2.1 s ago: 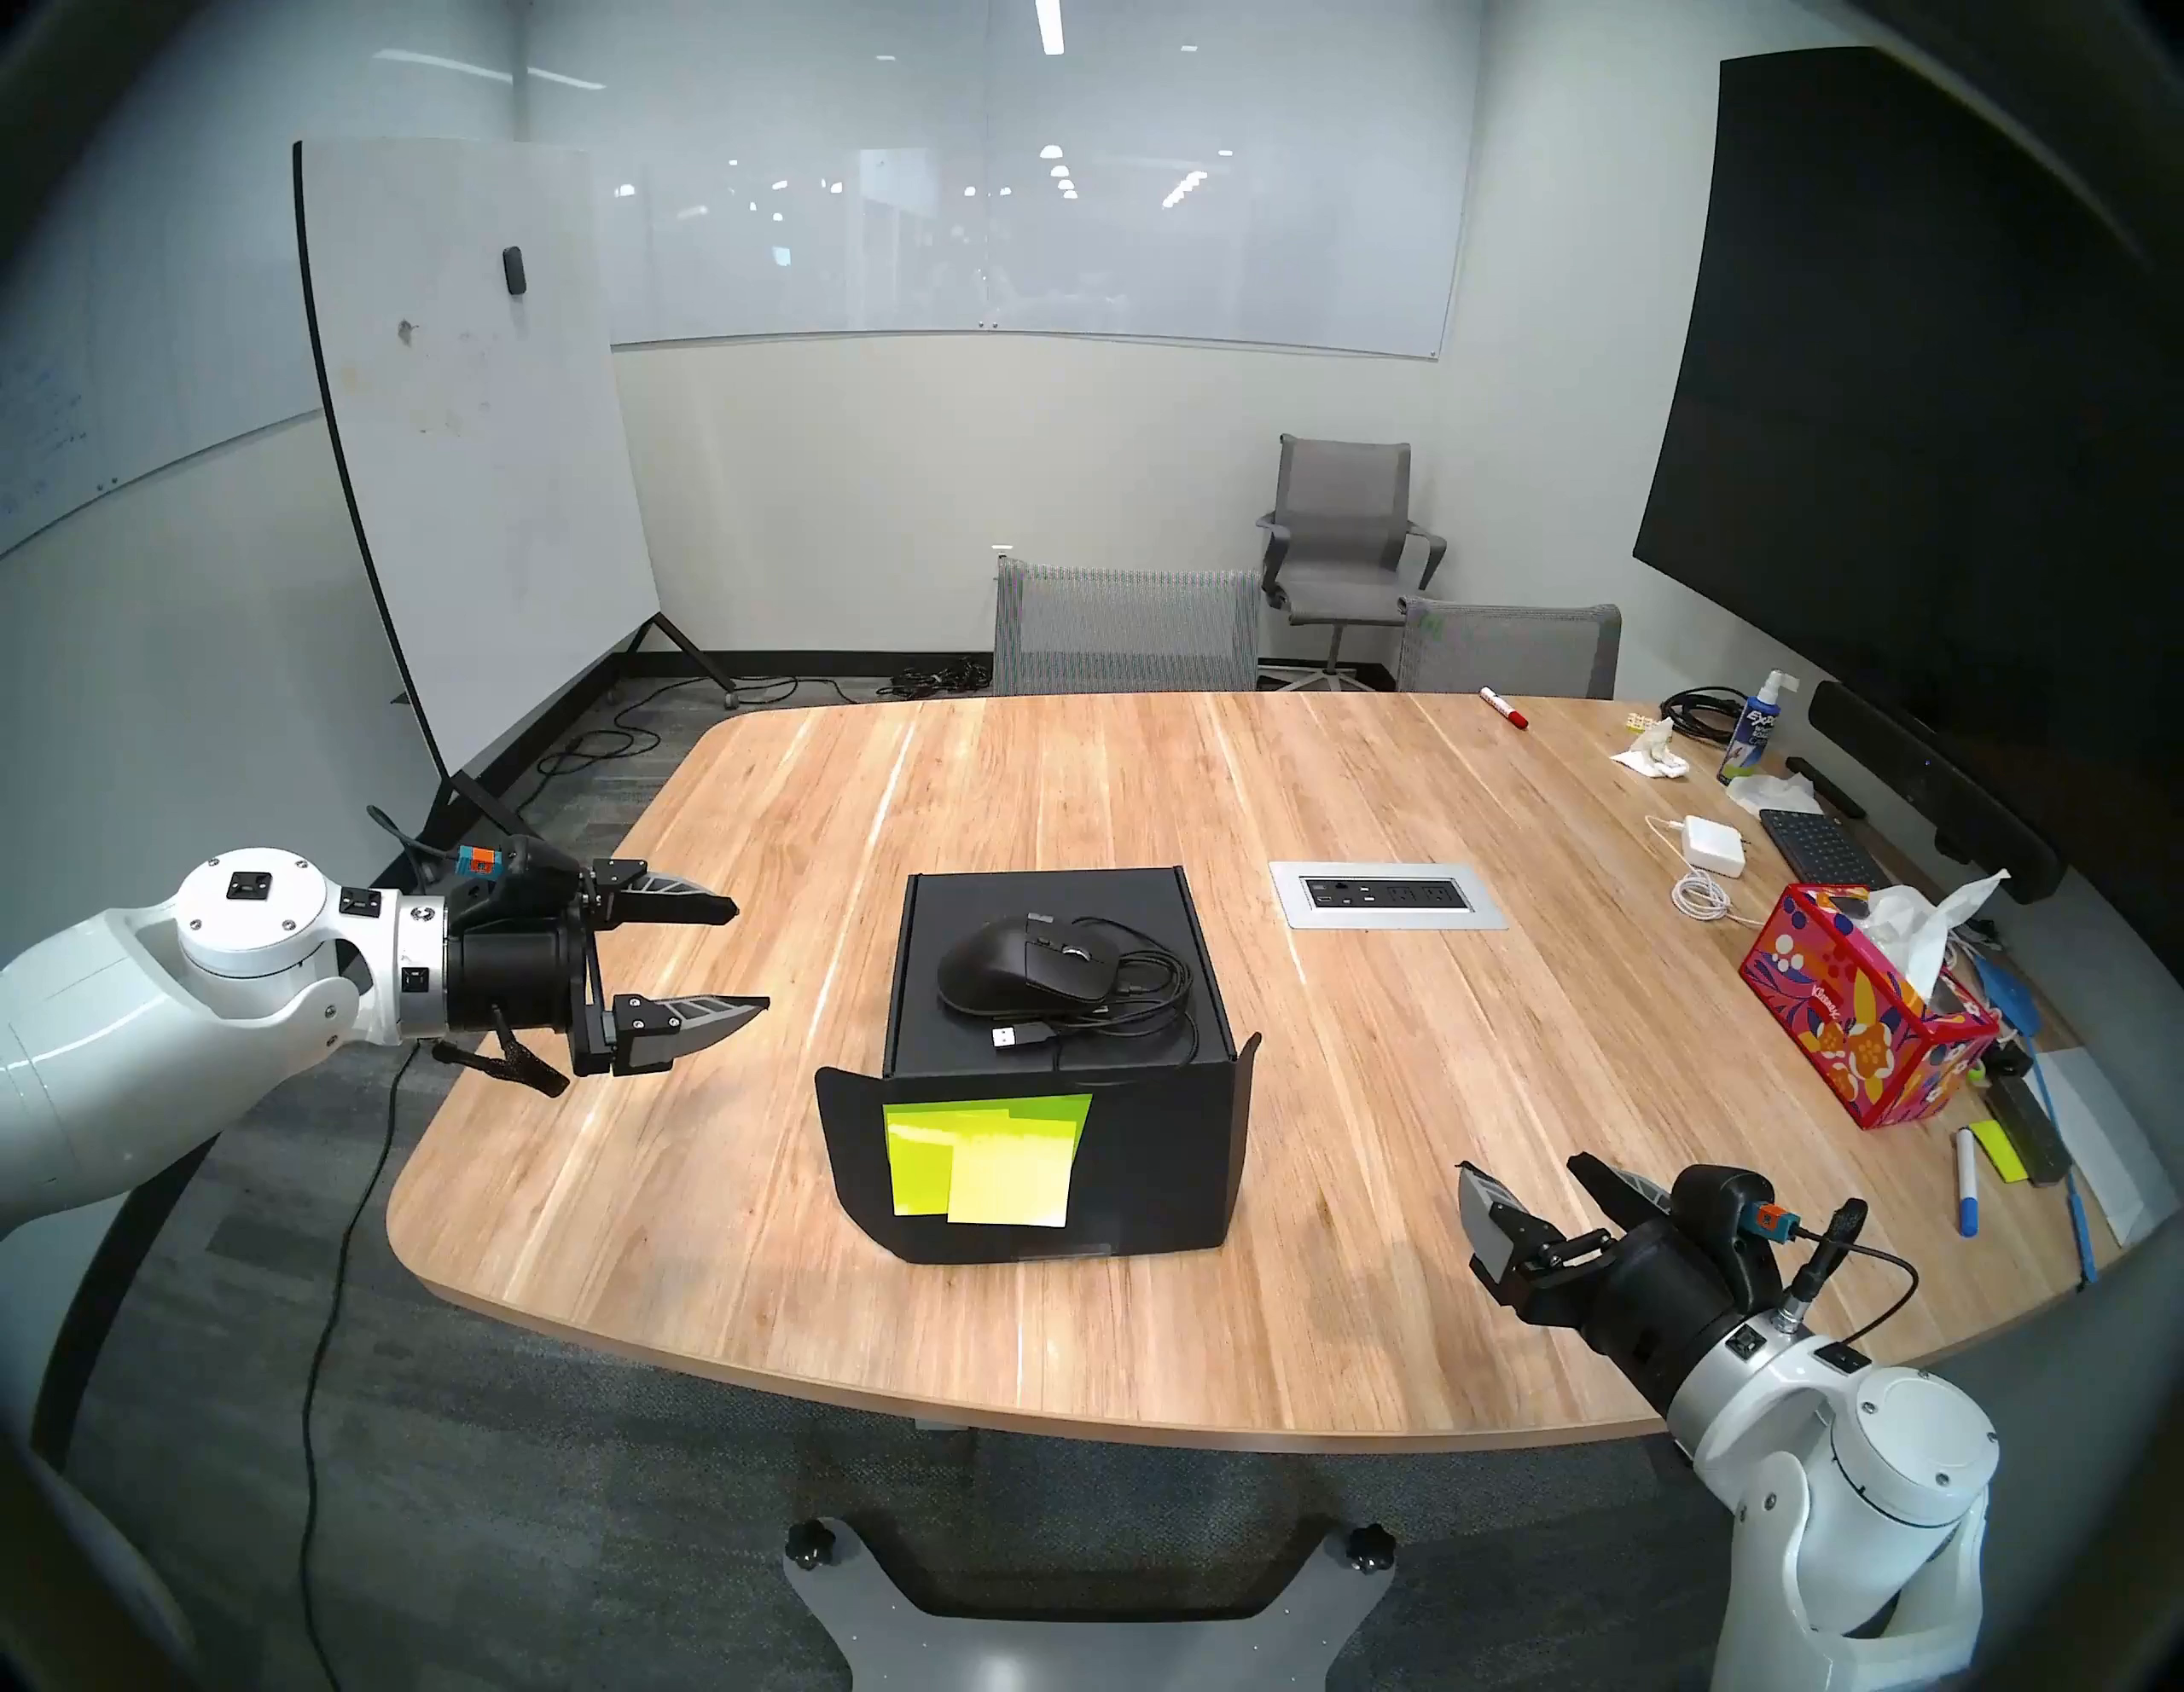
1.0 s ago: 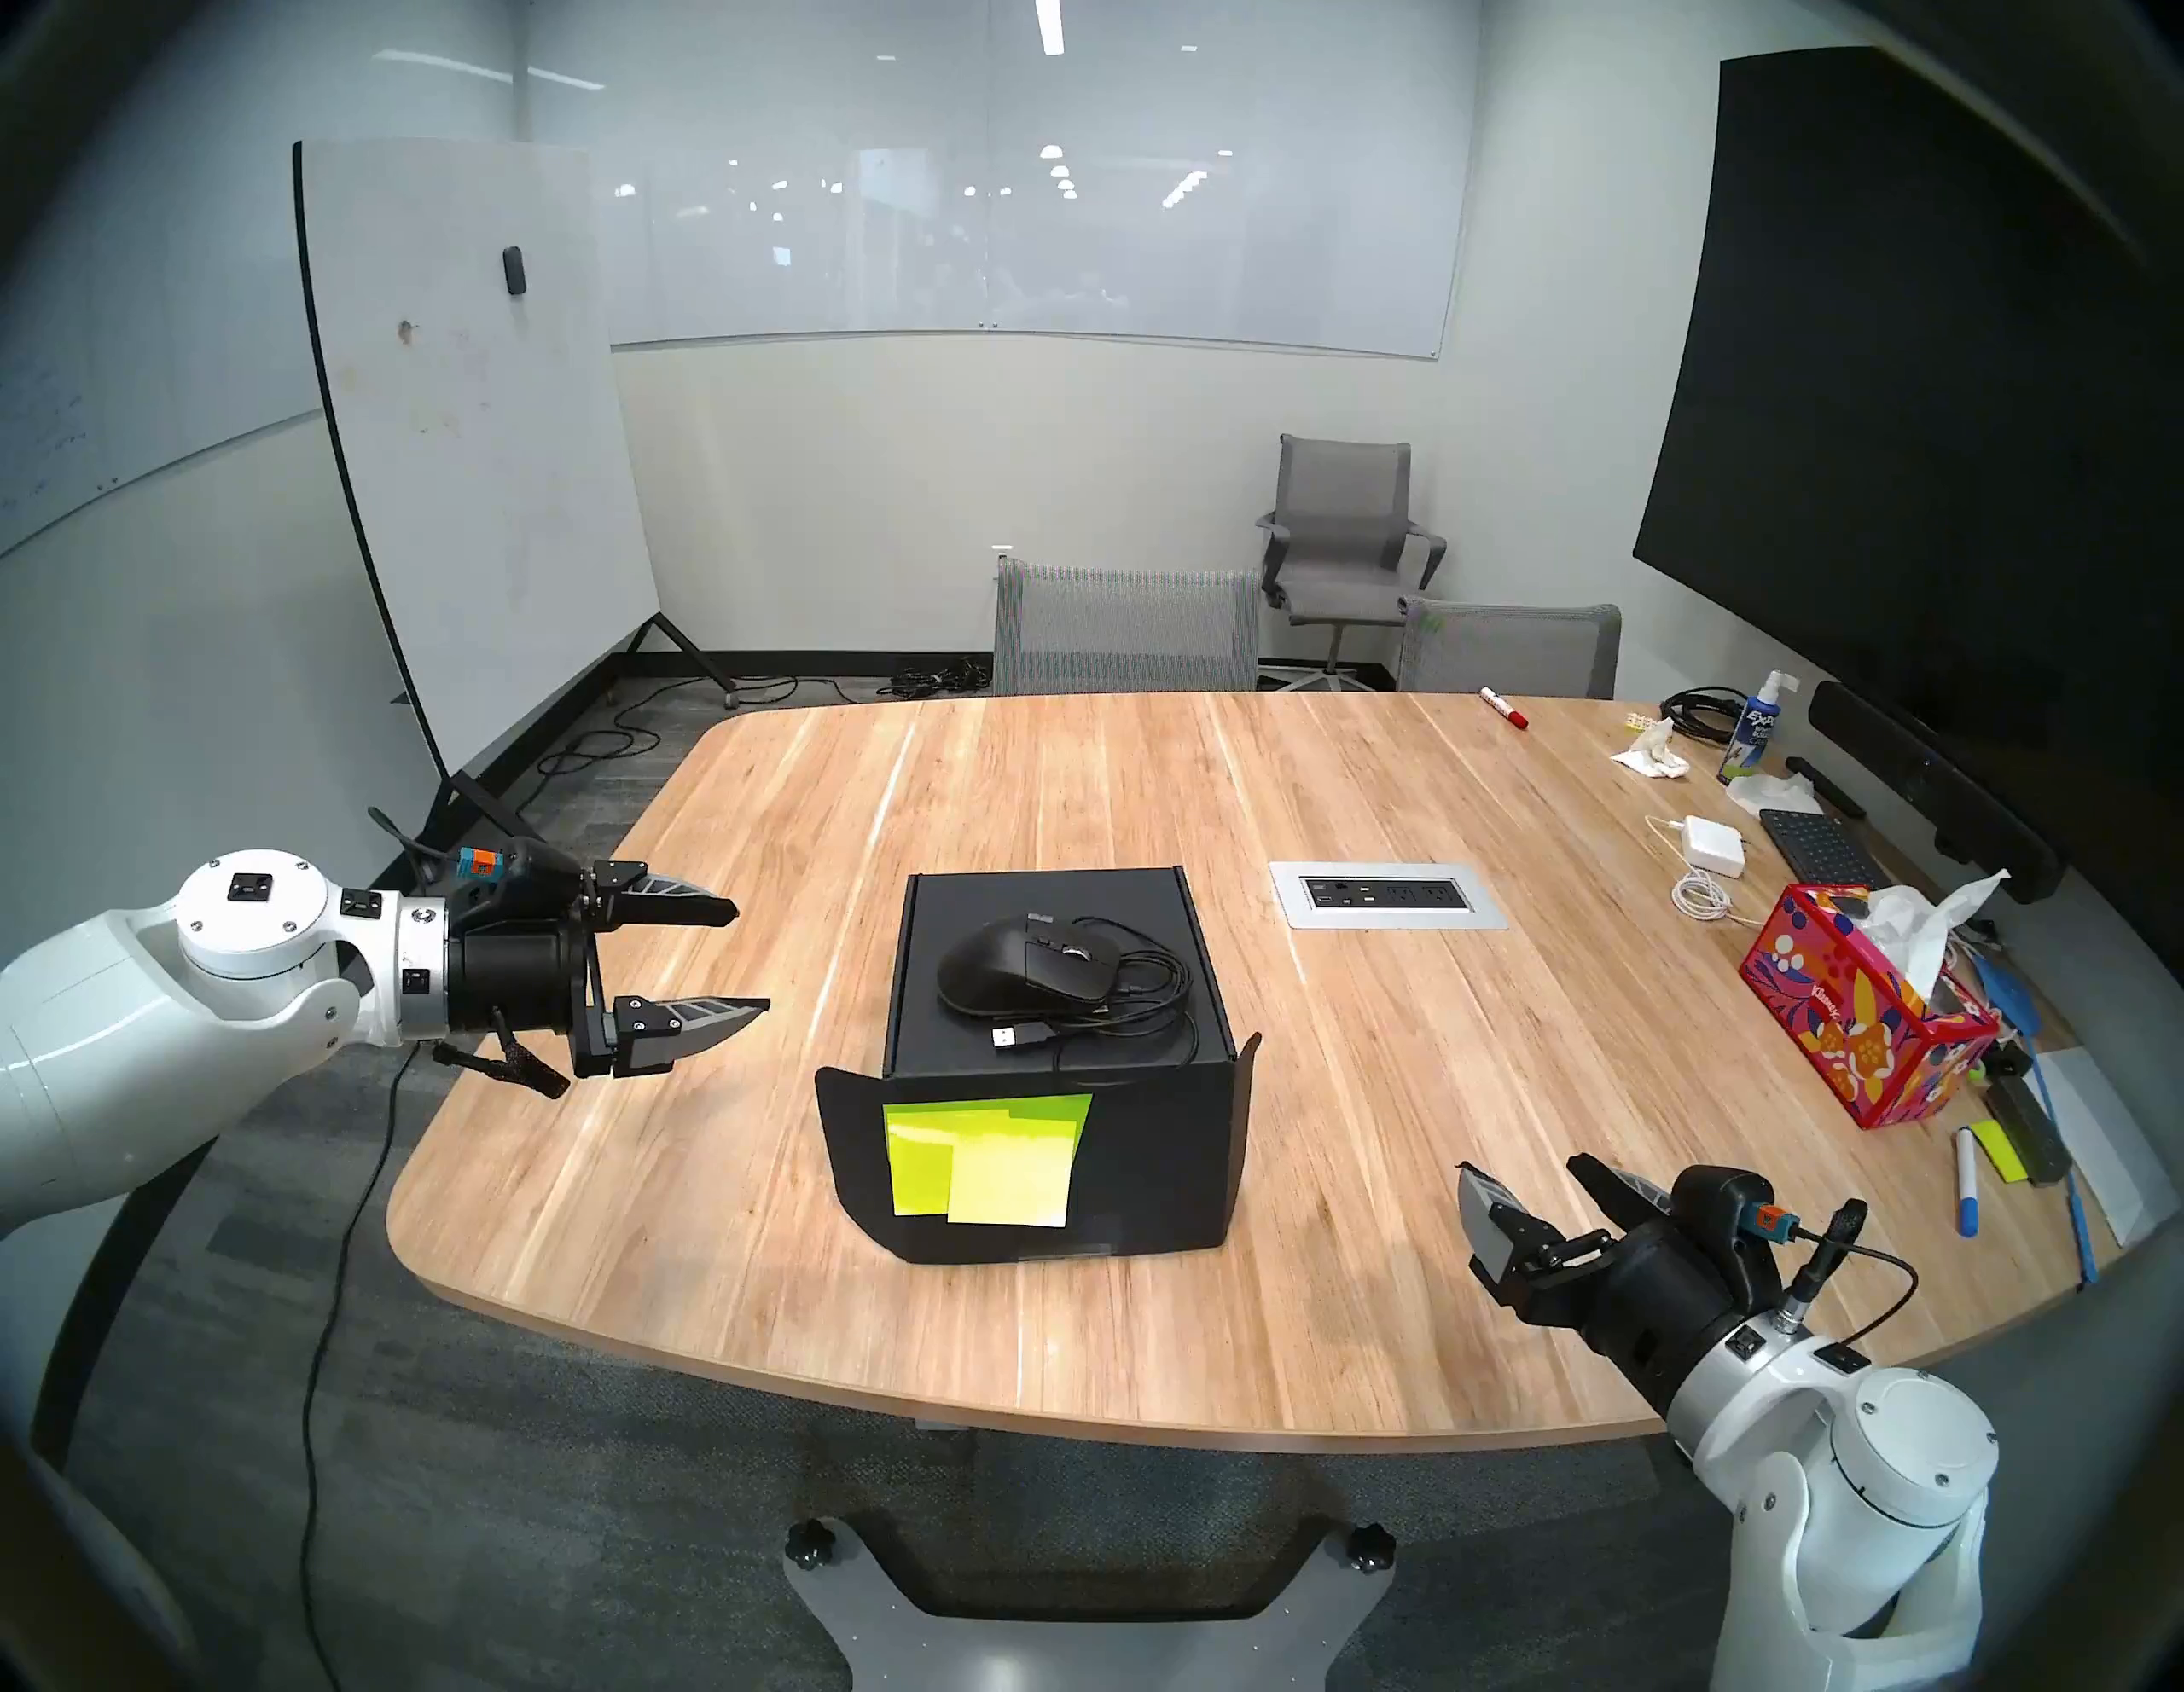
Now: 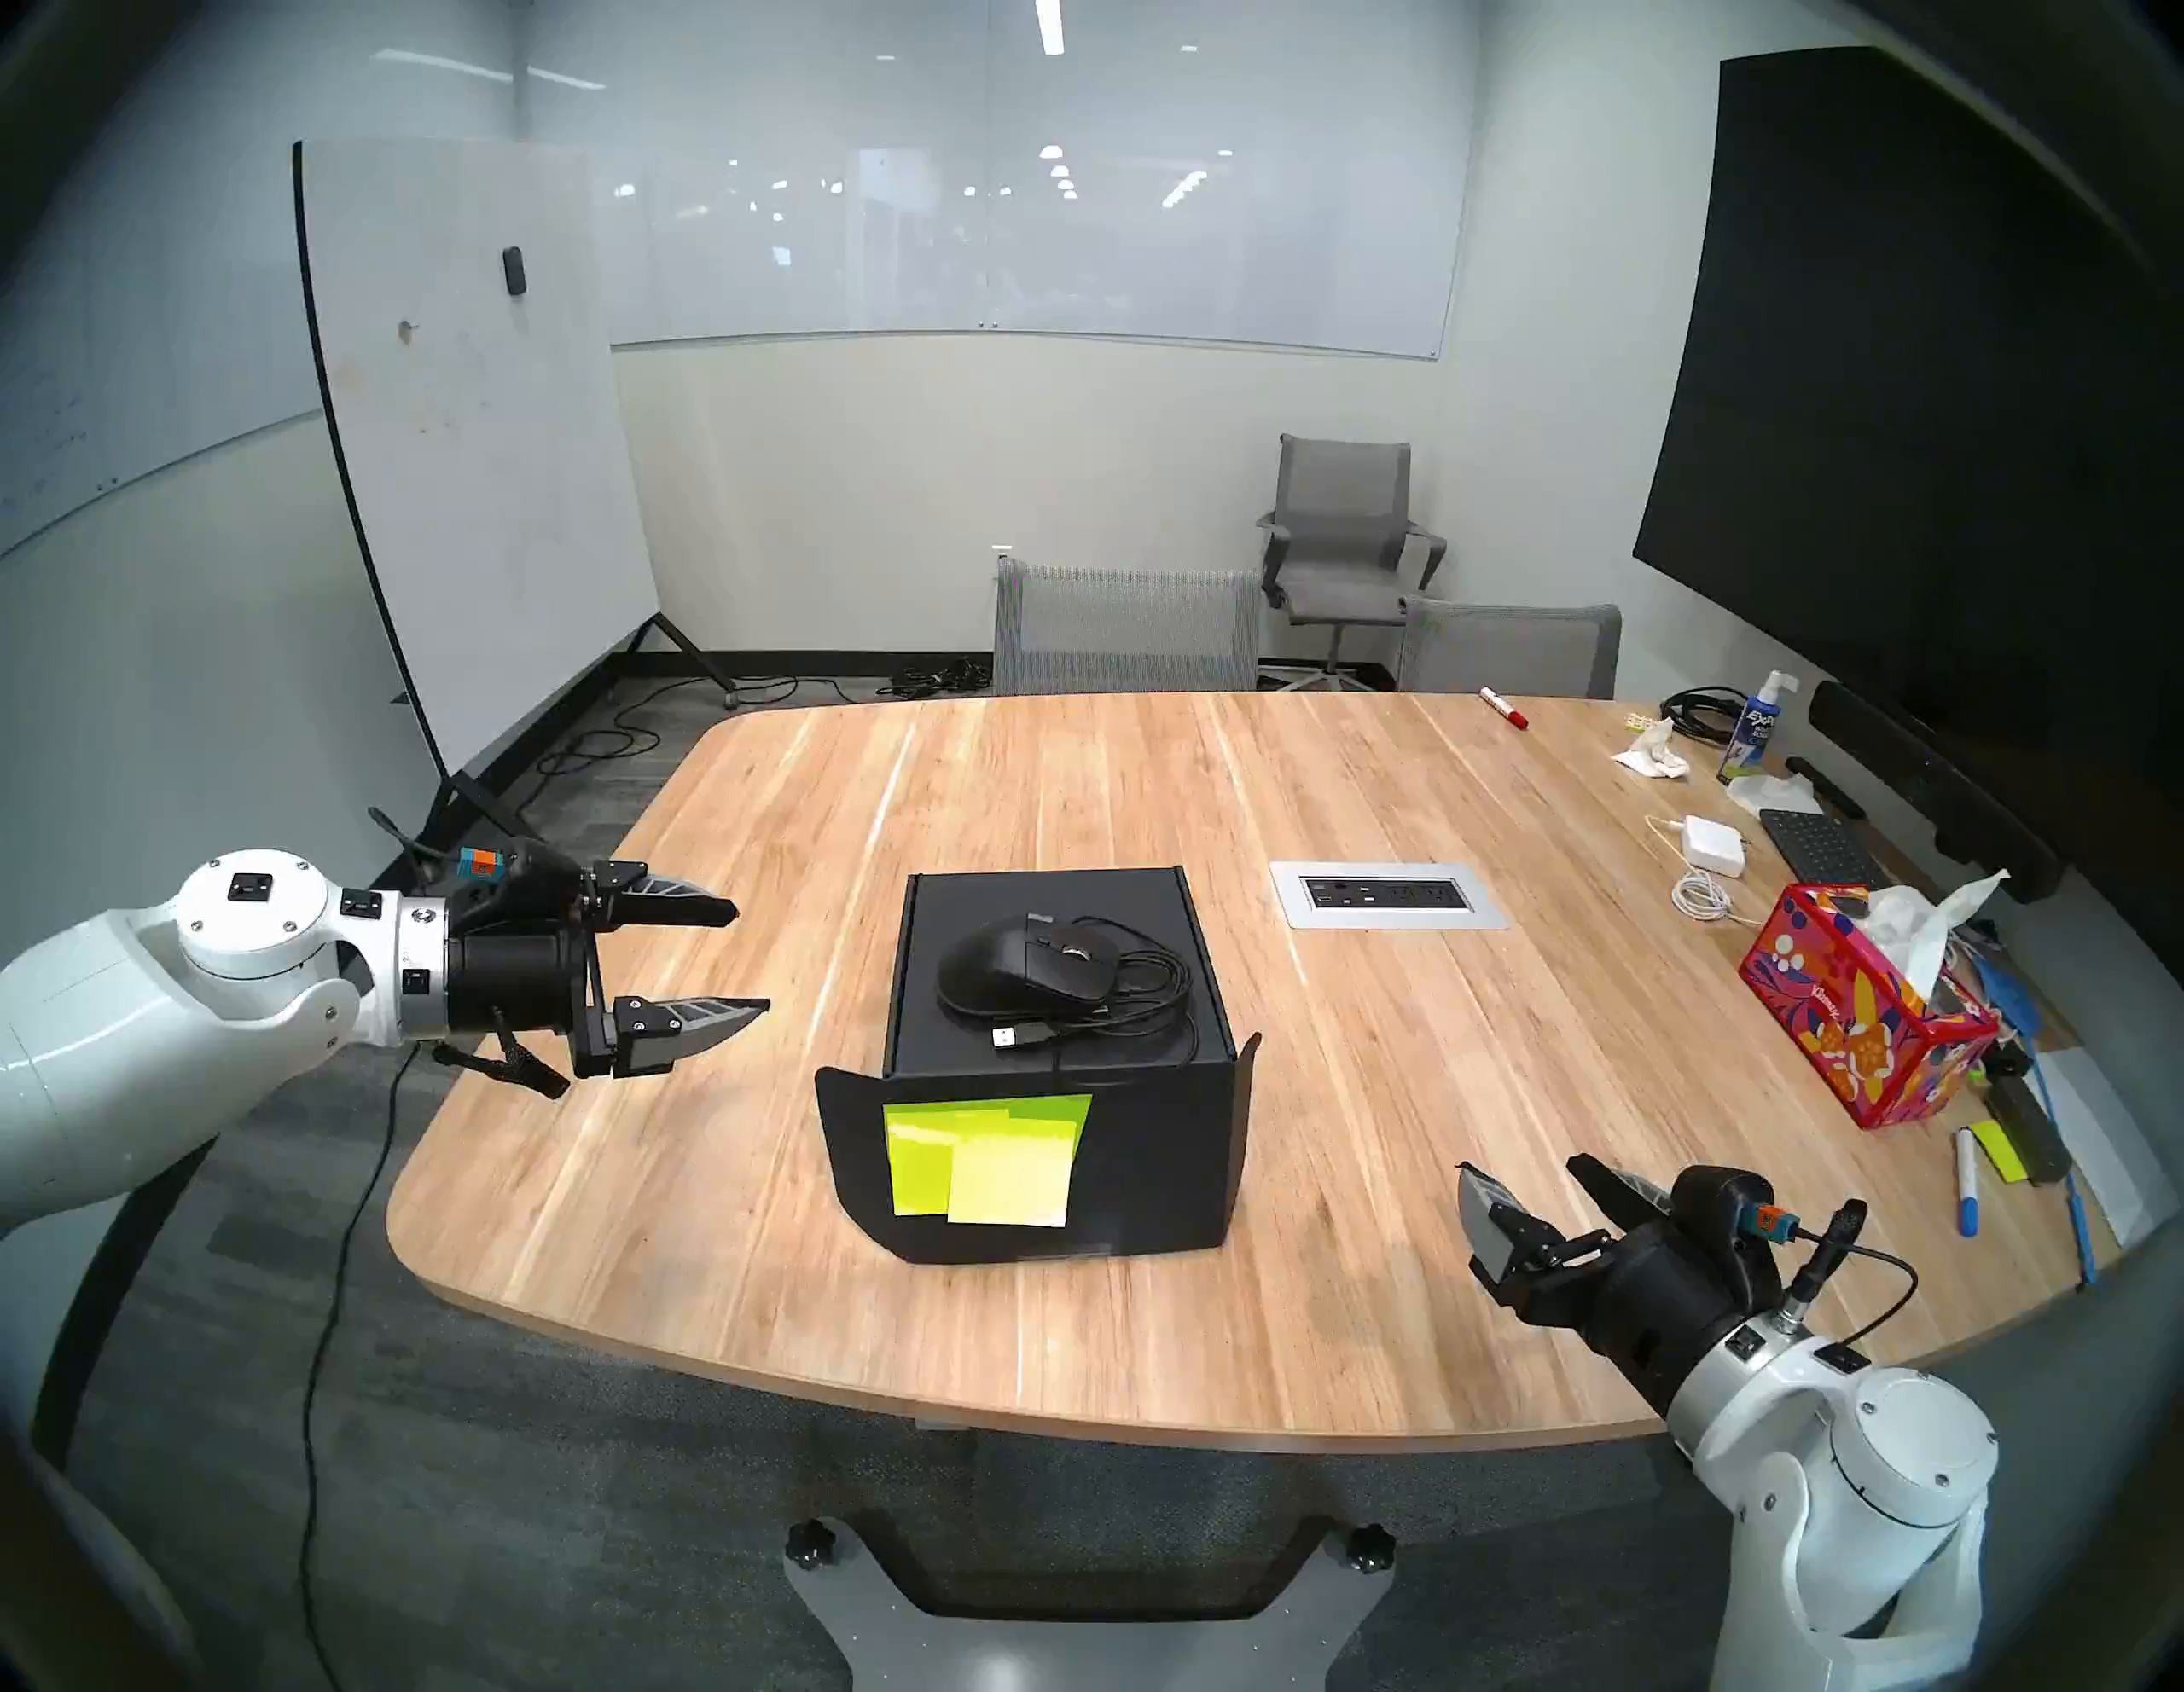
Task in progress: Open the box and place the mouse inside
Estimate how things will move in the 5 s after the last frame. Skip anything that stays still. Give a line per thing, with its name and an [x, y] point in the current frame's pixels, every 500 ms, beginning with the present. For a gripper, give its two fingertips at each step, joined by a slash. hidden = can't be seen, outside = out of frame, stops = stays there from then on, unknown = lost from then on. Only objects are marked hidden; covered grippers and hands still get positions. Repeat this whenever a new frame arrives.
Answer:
robot's right gripper: [1562, 1163]/[1459, 1168] [1562, 1163]/[1459, 1168] [1551, 1144]/[1450, 1152] [1560, 1120]/[1467, 1135] [1557, 1128]/[1475, 1156] [1545, 1124]/[1472, 1161] [1514, 1103]/[1451, 1152] [1497, 1090]/[1439, 1148] stops

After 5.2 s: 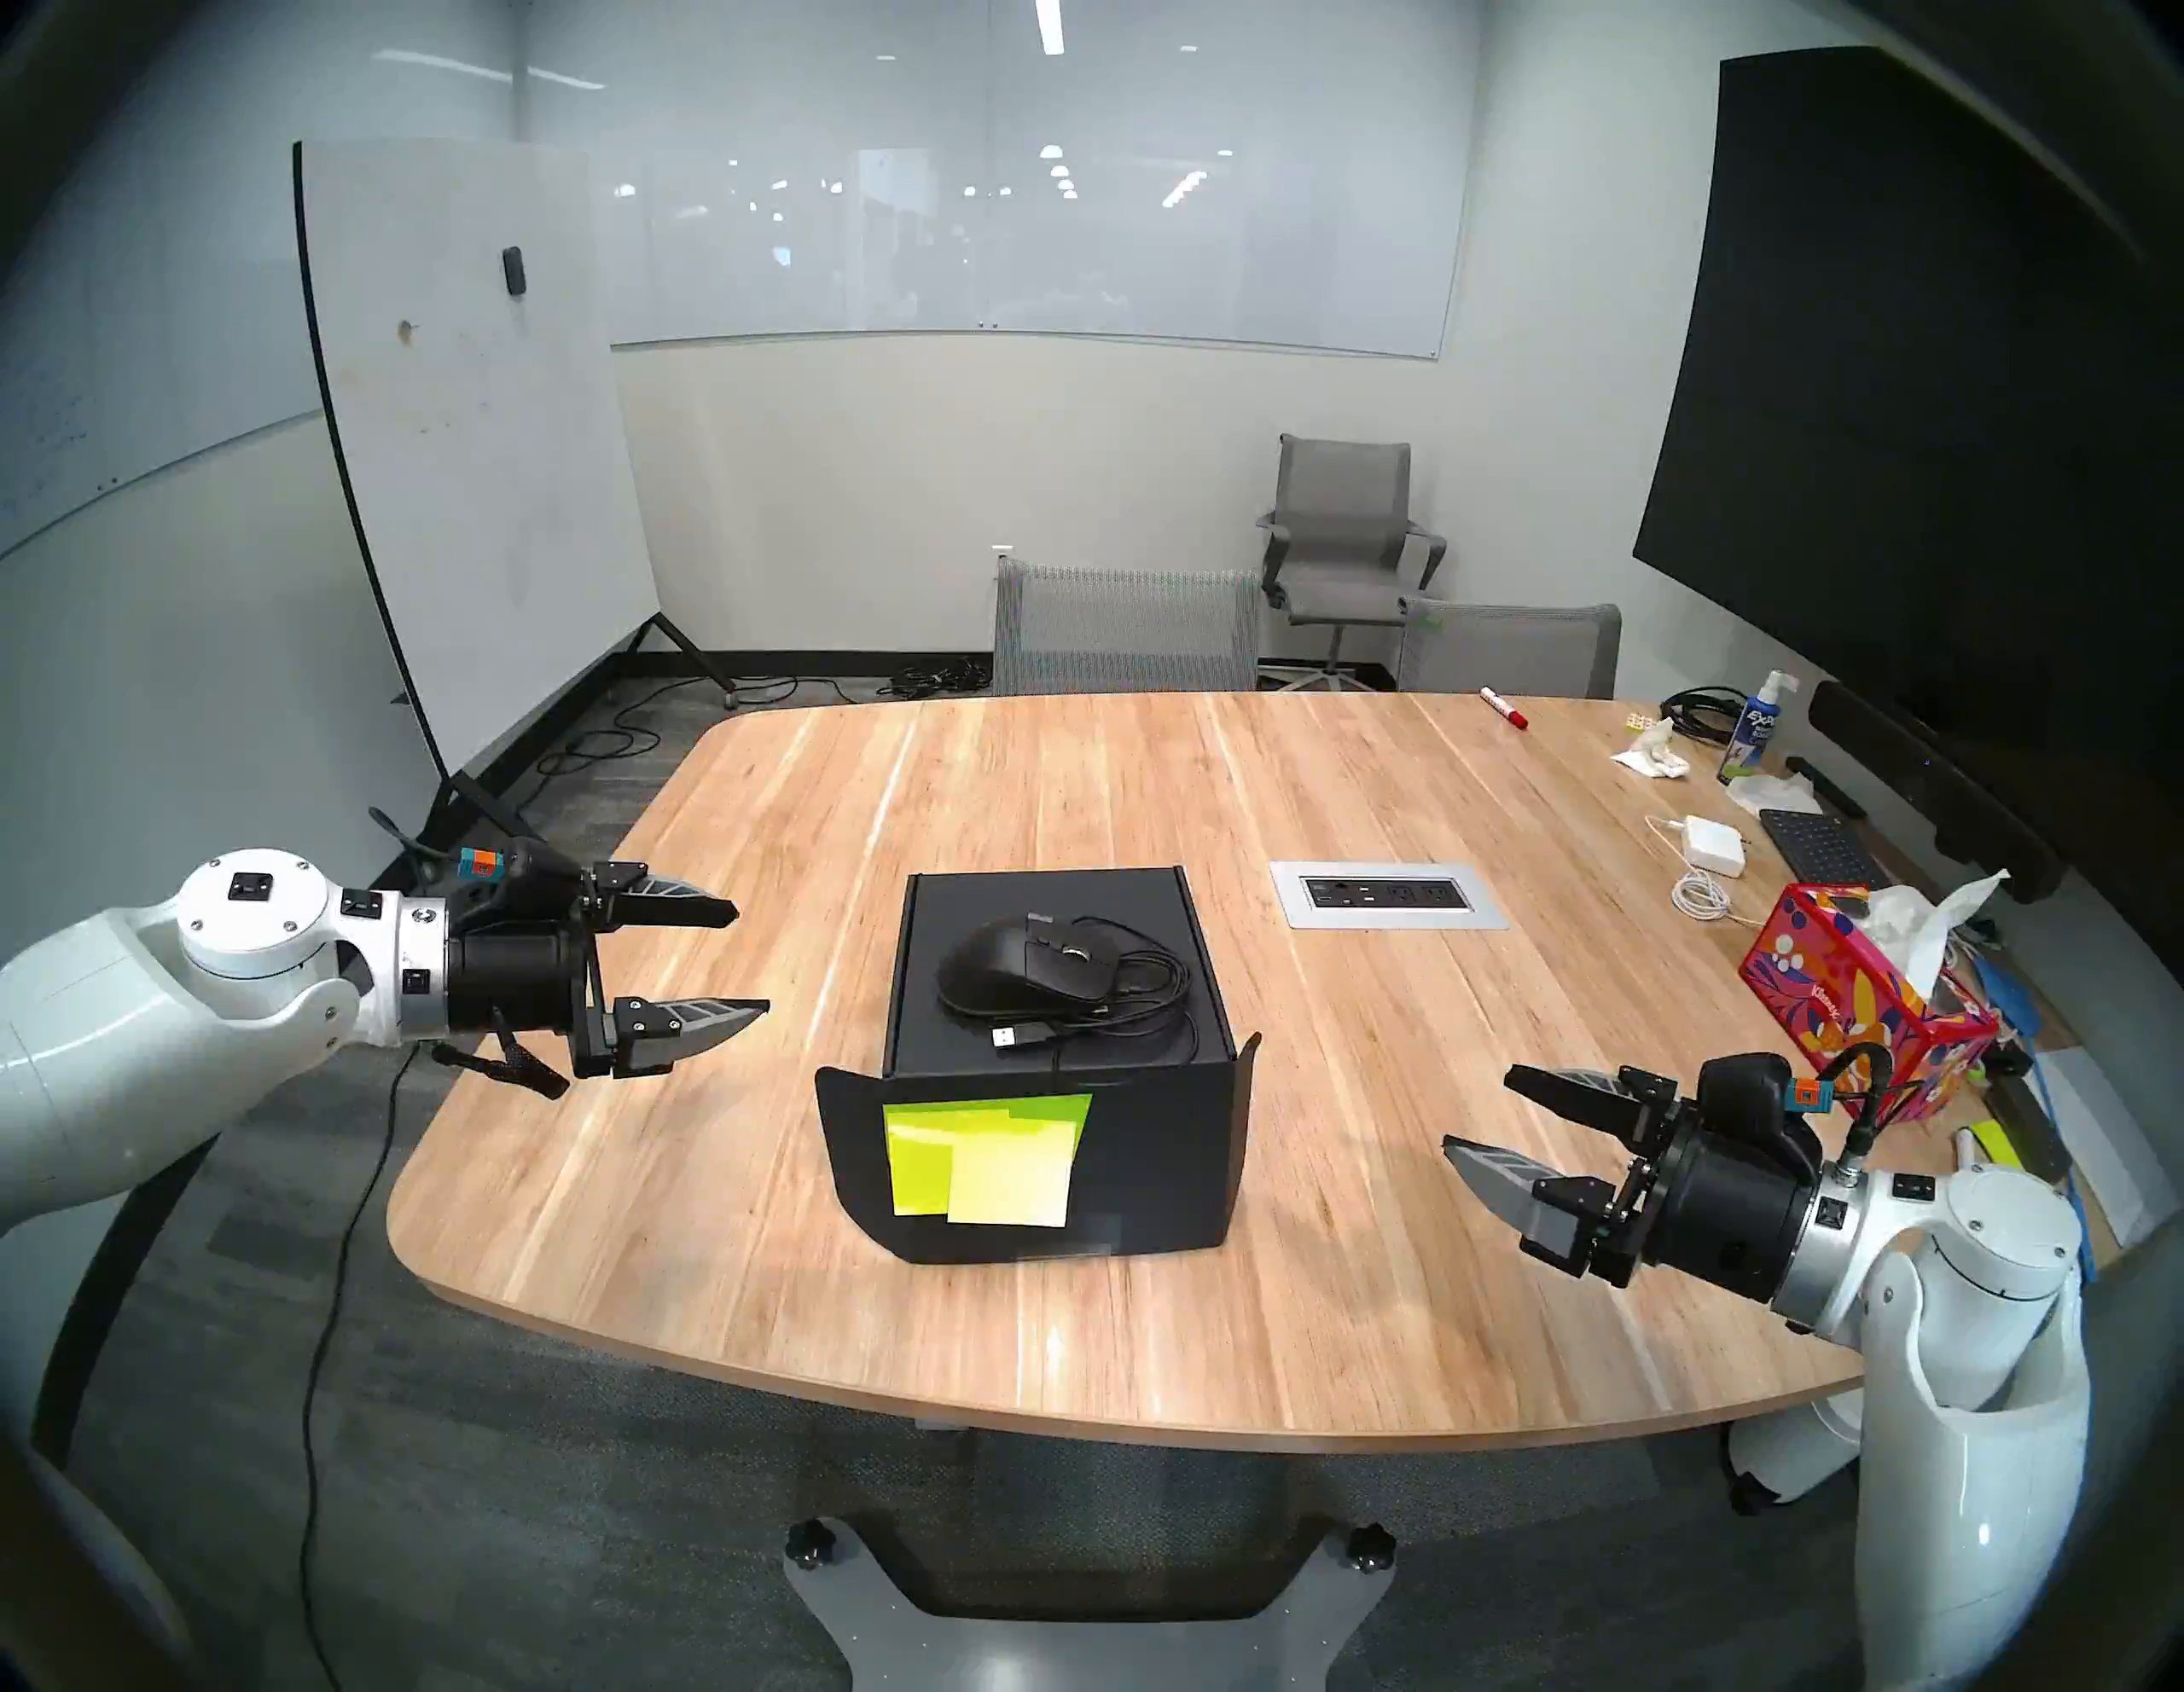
robot's right gripper: [1501, 1082]/[1443, 1142] [1501, 1082]/[1443, 1141] [1501, 1081]/[1443, 1140] [1498, 1082]/[1445, 1143] [1480, 1057]/[1435, 1120] [1440, 1034]/[1405, 1101] [1407, 1009]/[1382, 1076] [1383, 983]/[1367, 1053] [1356, 963]/[1349, 1037] [1322, 942]/[1321, 1017] [1299, 932]/[1299, 998]

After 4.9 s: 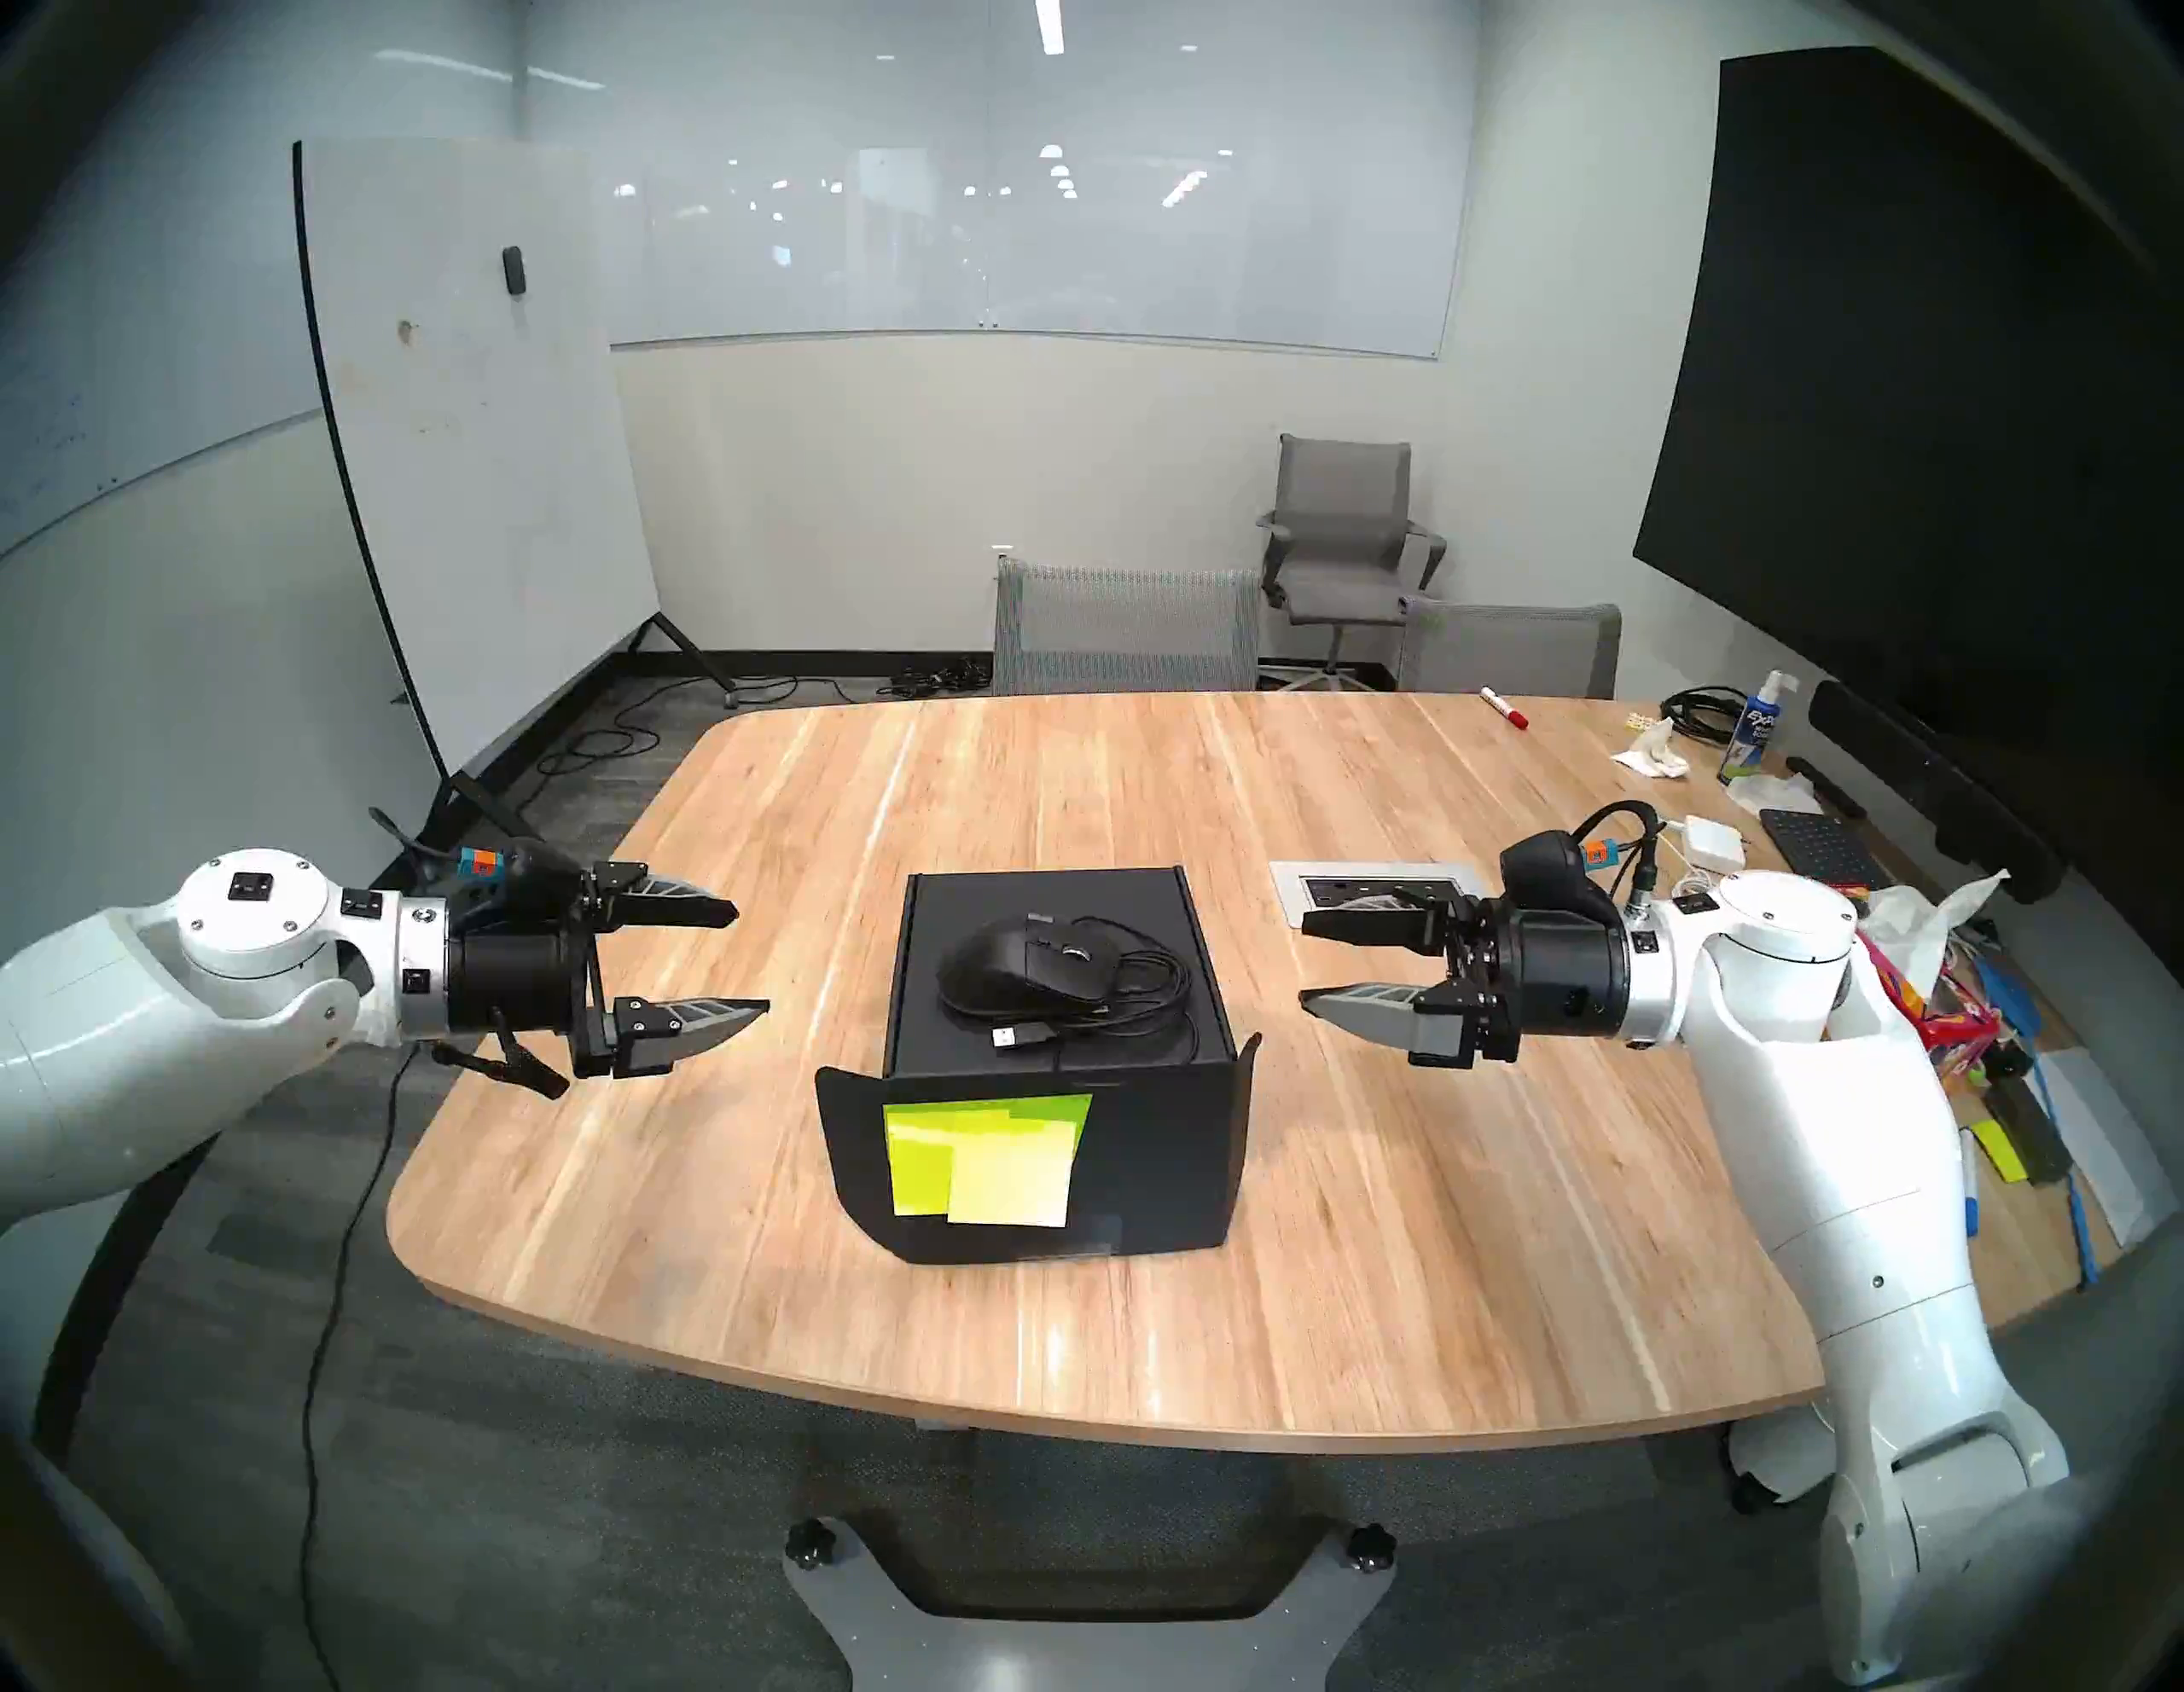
robot's right gripper: [1304, 931]/[1303, 999] [1280, 943]/[1284, 1010] [1267, 970]/[1287, 1054] [1277, 954]/[1298, 1045] [1248, 954]/[1266, 1041] [1220, 938]/[1238, 1023] [1203, 917]/[1222, 1003] [1200, 909]/[1220, 997] [1204, 904]/[1226, 992] [1209, 910]/[1229, 992] [1185, 897]/[1200, 971]

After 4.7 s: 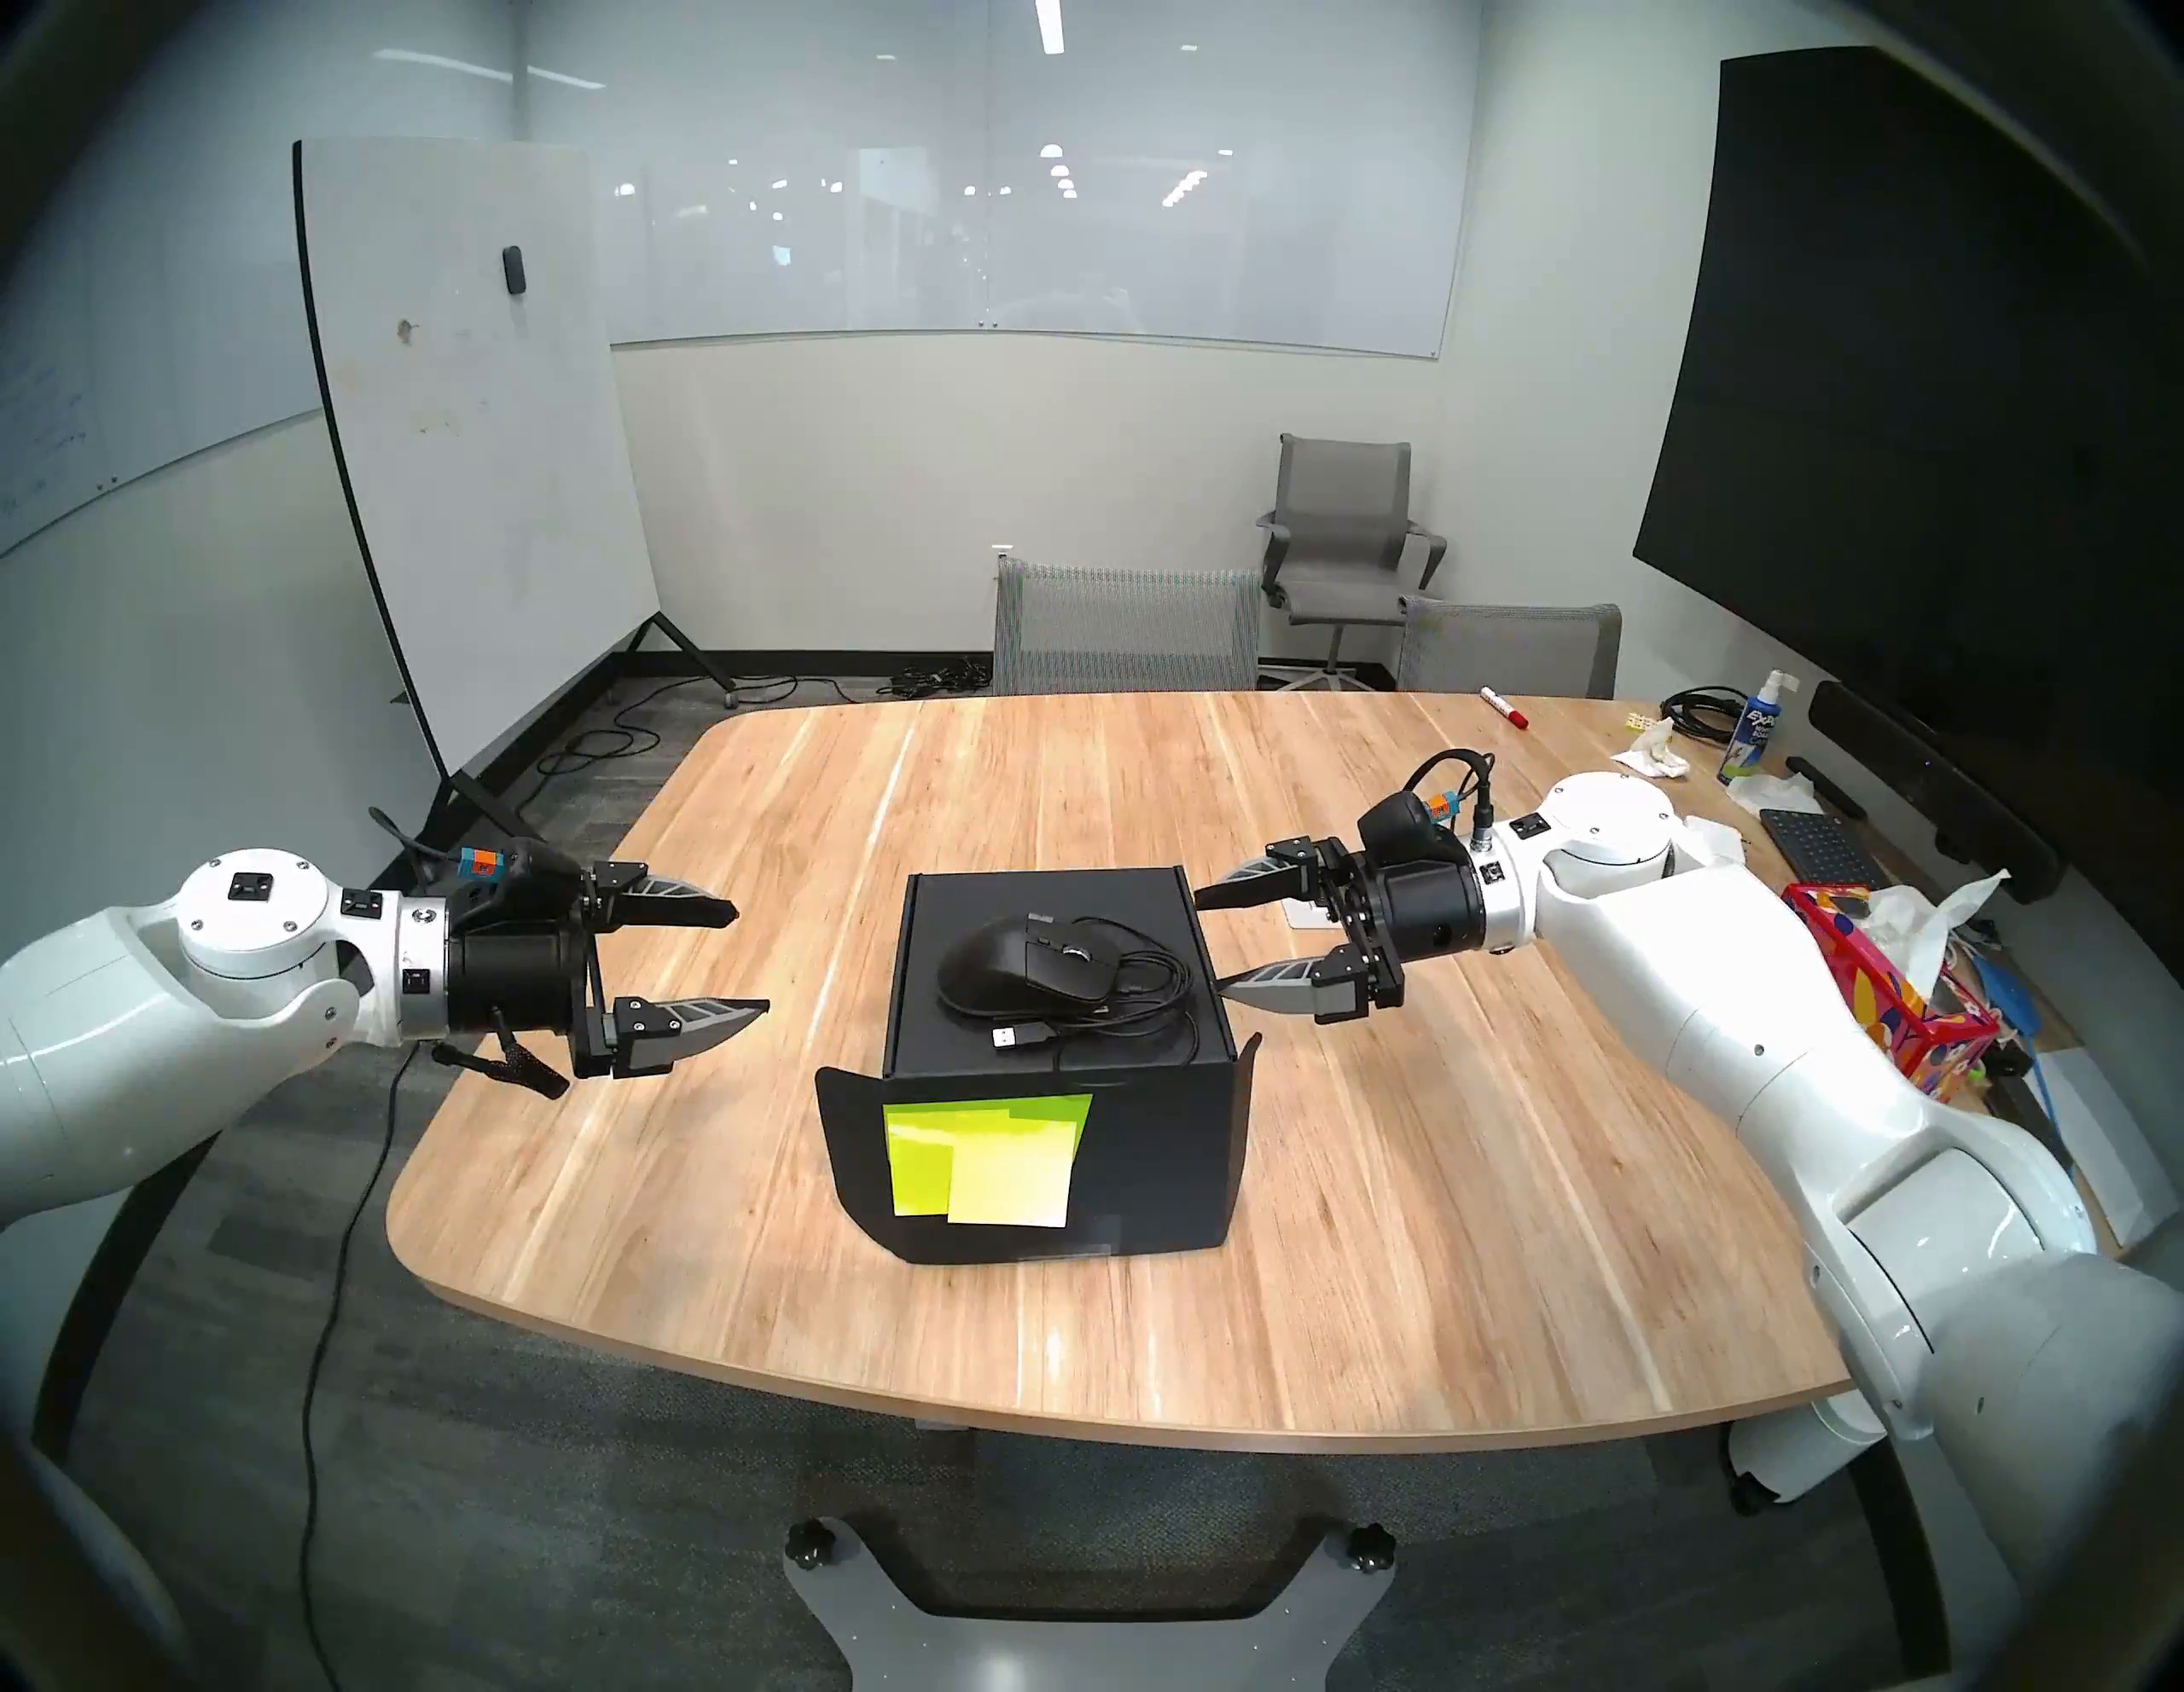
robot's right gripper: [1198, 909]/[1216, 988] [1178, 894]/[1192, 966] [1144, 875]/[1159, 950] [1092, 850]/[1112, 931] [1071, 851]/[1085, 924] [1059, 866]/[1072, 929] [1033, 876]/[1047, 937] [1027, 908]/[1041, 964] [1021, 926]/[1036, 980] stops

